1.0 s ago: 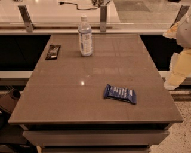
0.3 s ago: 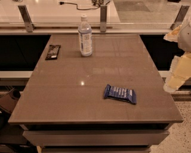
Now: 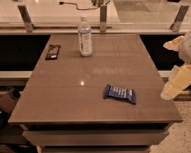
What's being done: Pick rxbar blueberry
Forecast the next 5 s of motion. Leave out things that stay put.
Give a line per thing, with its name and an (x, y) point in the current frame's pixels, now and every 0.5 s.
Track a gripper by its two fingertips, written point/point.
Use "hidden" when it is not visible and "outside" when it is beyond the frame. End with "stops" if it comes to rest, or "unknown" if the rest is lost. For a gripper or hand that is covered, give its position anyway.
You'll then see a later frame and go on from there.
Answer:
blue snack bar: (120, 94) (120, 94) (120, 94) (120, 94) (120, 94) (120, 94) (120, 94) (120, 95) (120, 95) (120, 95) (121, 89)
robot gripper: (164, 45)/(163, 97) (159, 55)/(153, 103) (151, 62)/(144, 106) (144, 66)/(138, 108) (138, 68)/(133, 108) (131, 69)/(127, 108) (127, 74)/(123, 106) (123, 81)/(121, 103) (120, 88)/(119, 100) (120, 88)/(119, 100) (121, 82)/(120, 94)

